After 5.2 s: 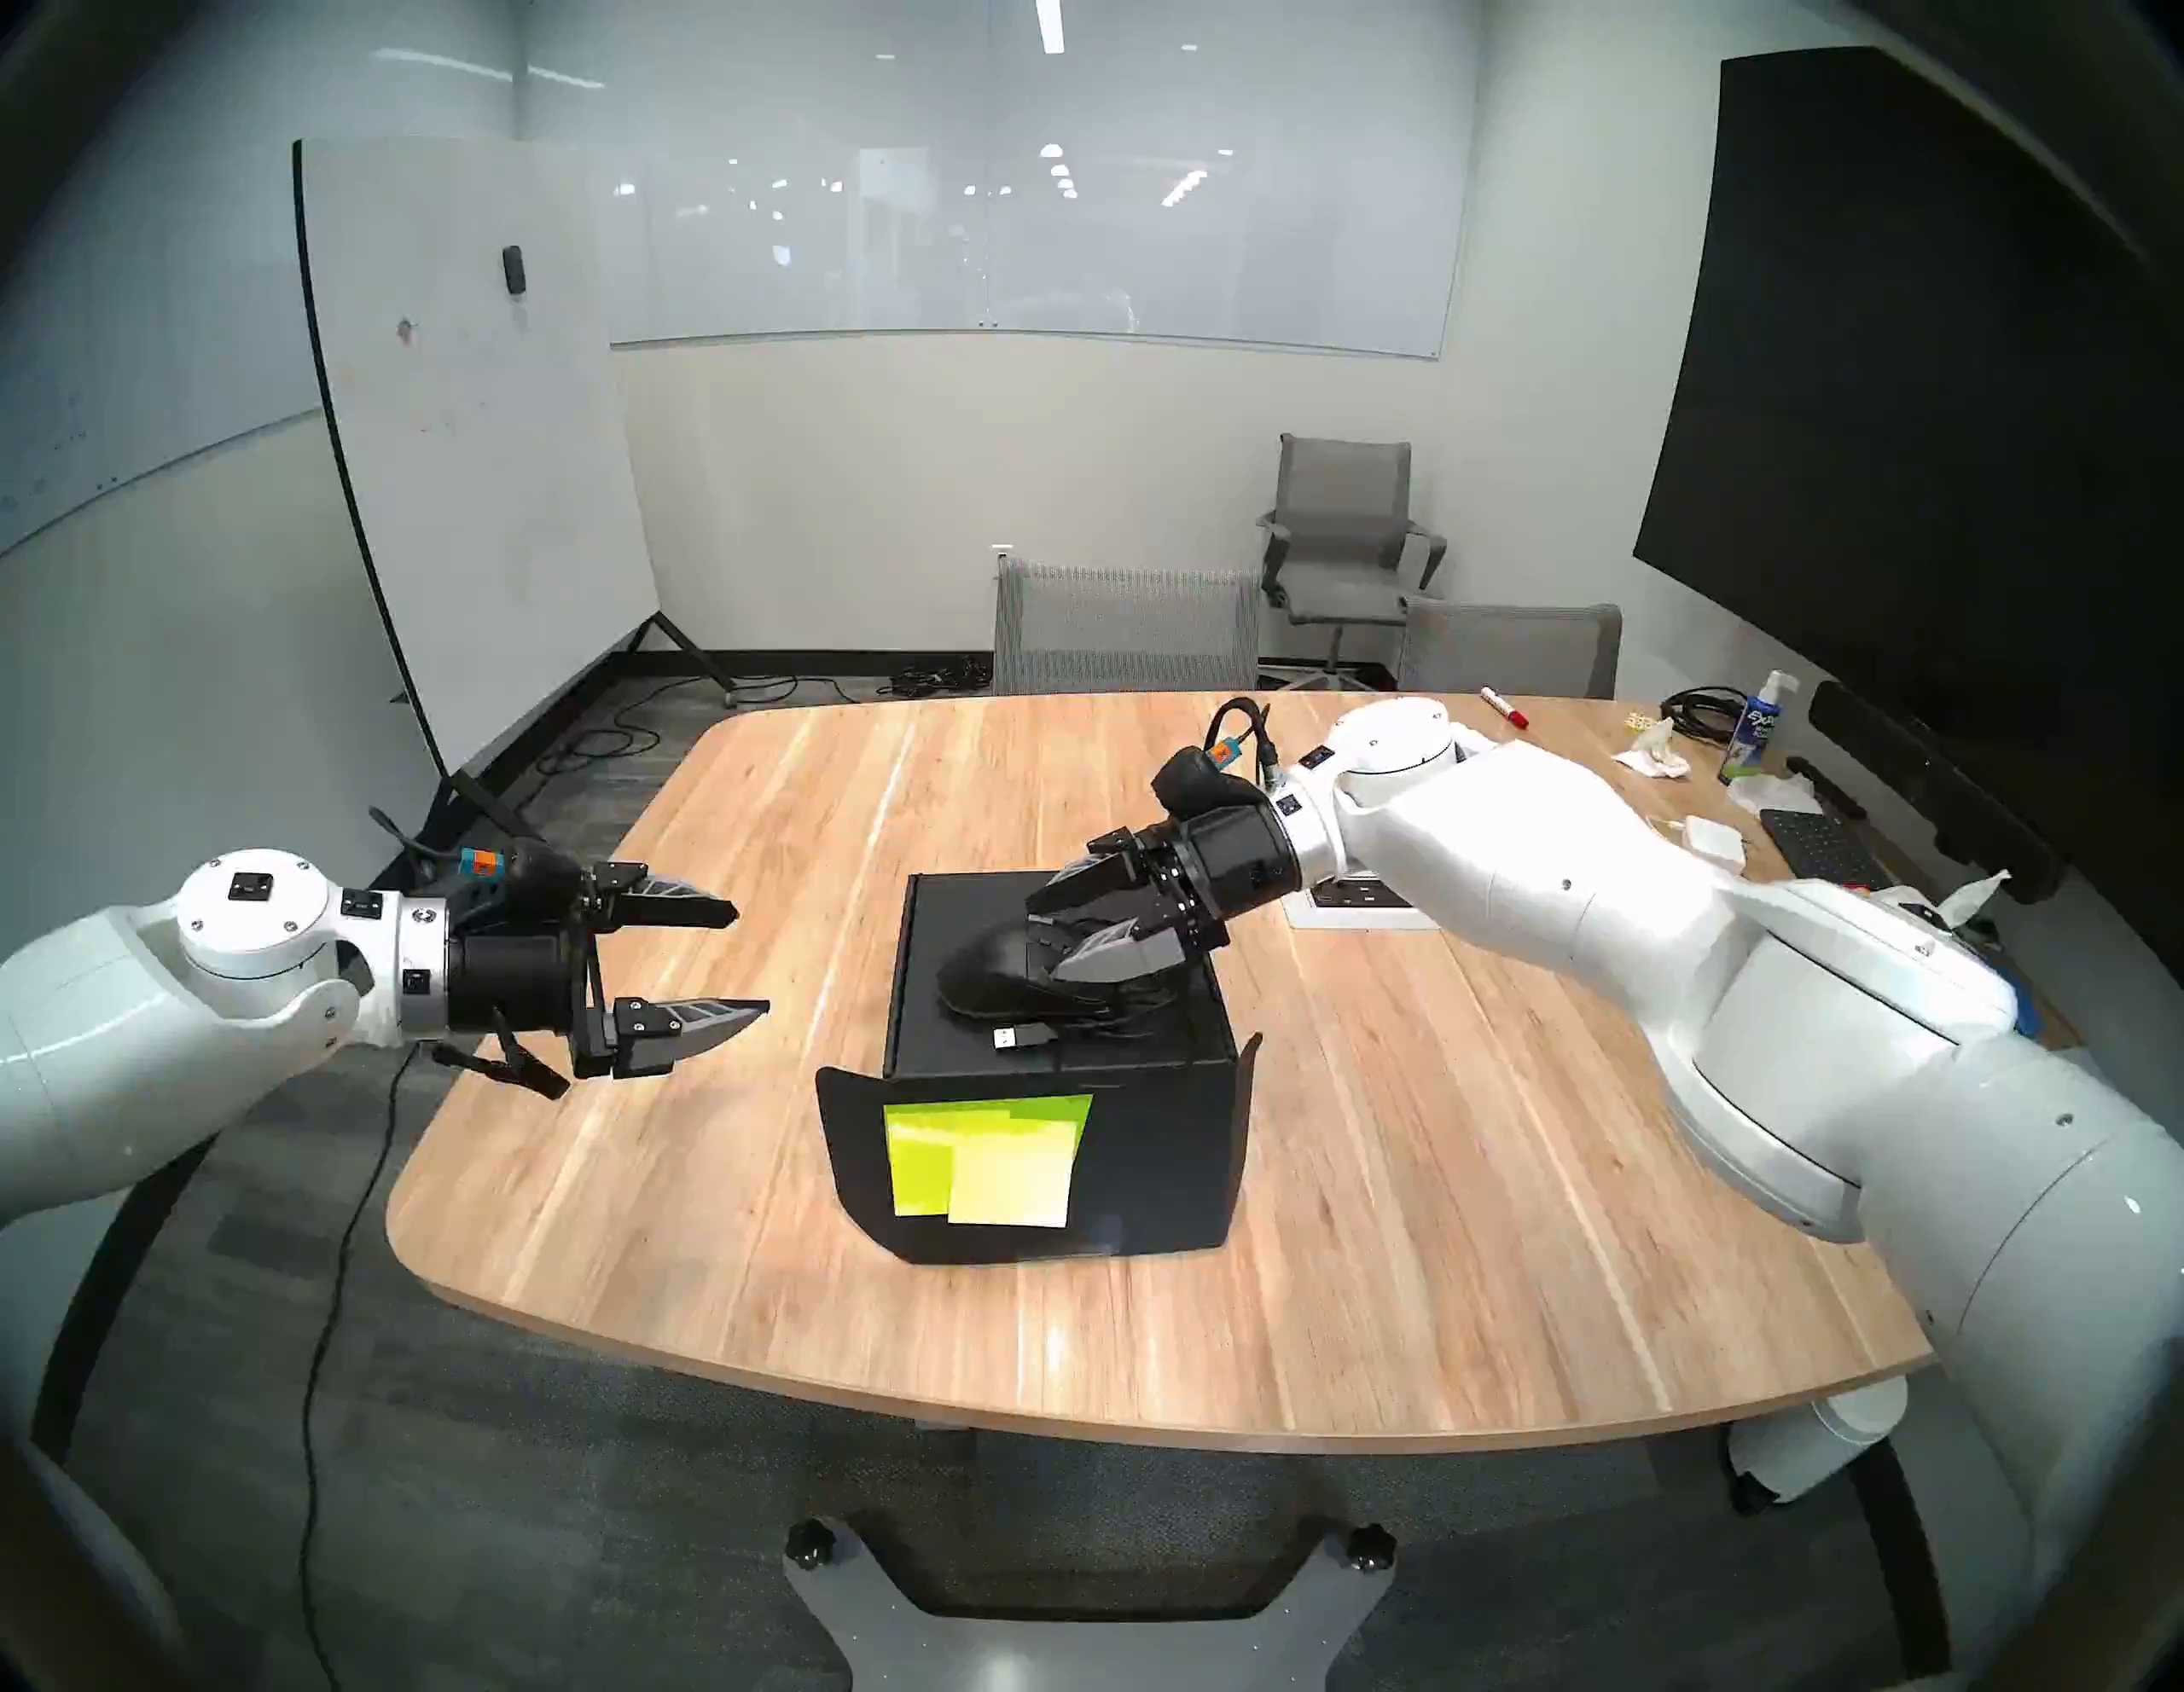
robot's right gripper: [1030, 917]/[1048, 975] [1029, 909]/[1049, 970] [1025, 904]/[1046, 967] [1028, 915]/[1048, 977] [1035, 943]/[1057, 1004] [1029, 951]/[1054, 1014] [1033, 952]/[1053, 1012] [1032, 952]/[1042, 988] [1025, 962]/[1035, 993] [1032, 975]/[1042, 1006] [1066, 989]/[1069, 1020]

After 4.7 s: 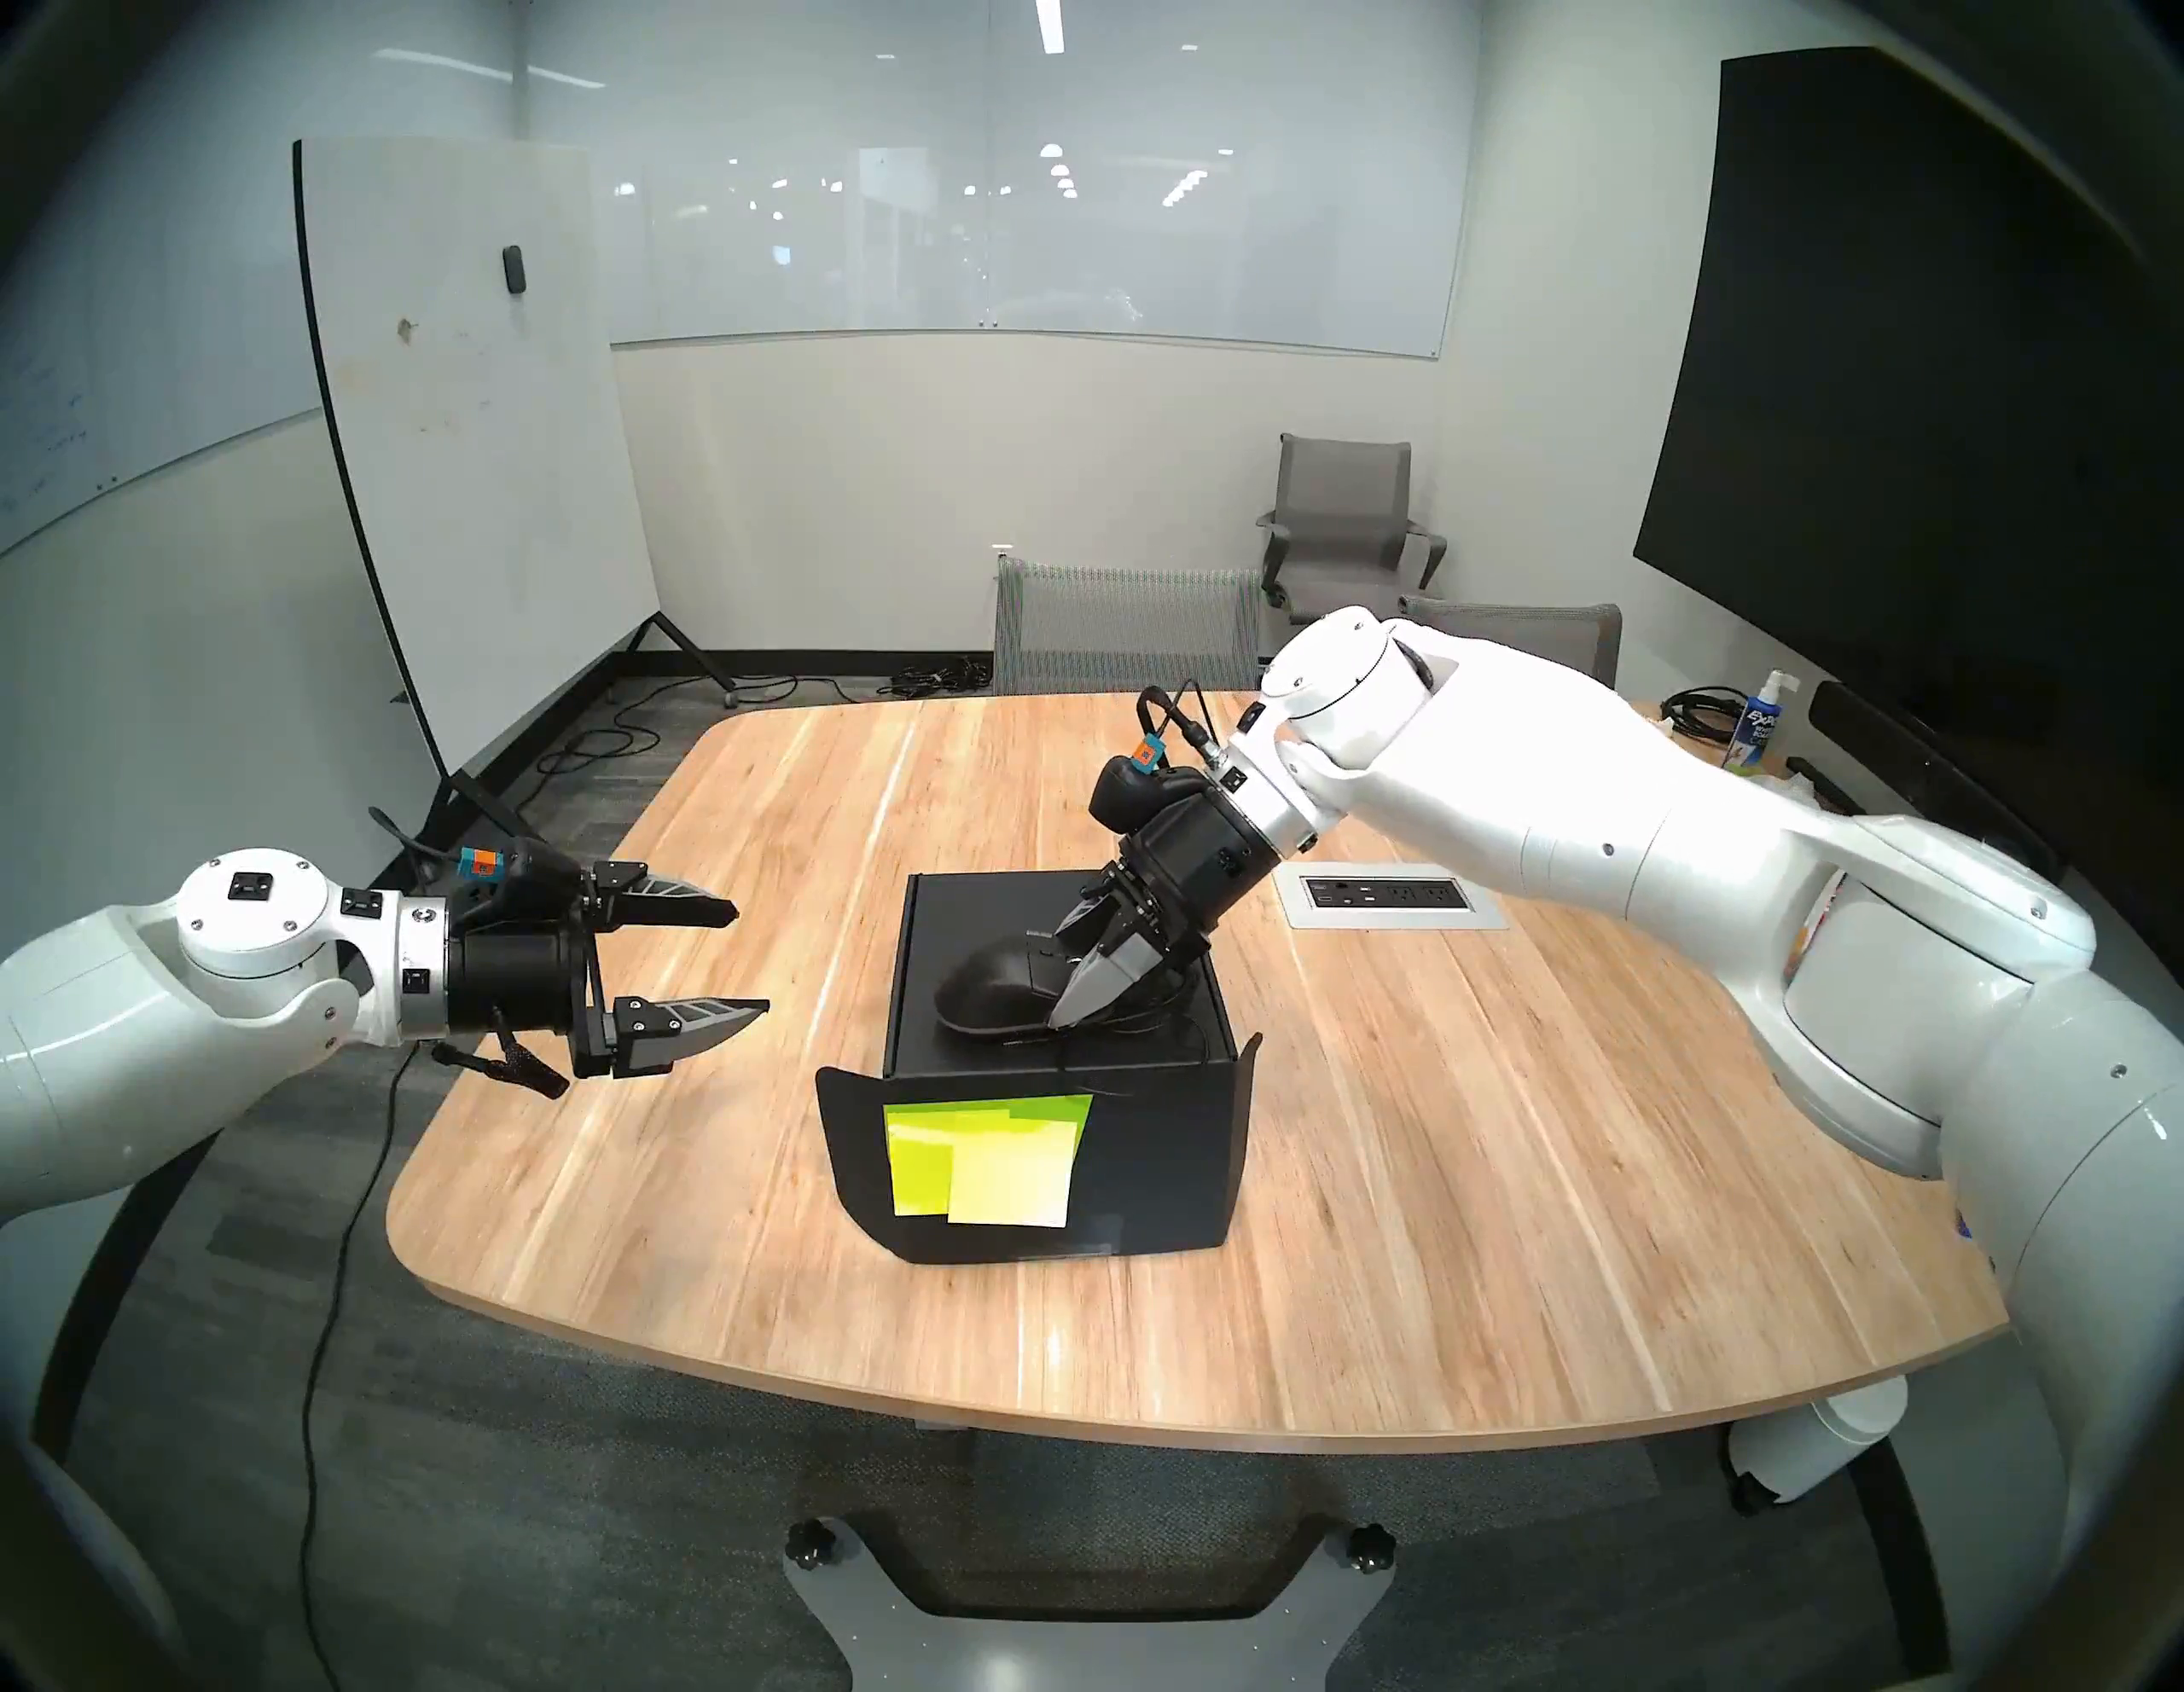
black wired mouse: [1024, 982] [1054, 996] [1082, 1003] [1123, 1003] [1132, 1010] [1141, 1019] [1146, 1031] [1172, 1040] [1204, 1049] [1235, 1057] [1264, 1075]
robot's right gripper: [1044, 980]/[1050, 1012] [1080, 993]/[1081, 1025] [1109, 1003]/[1103, 1035] [1153, 1003]/[1137, 1033] [1168, 1006]/[1147, 1035] [1173, 1022]/[1148, 1049] [1177, 1039]/[1147, 1064] [1198, 1057]/[1164, 1081] [1236, 1065]/[1200, 1086] [1268, 1079]/[1230, 1097] [1301, 1093]/[1260, 1108]

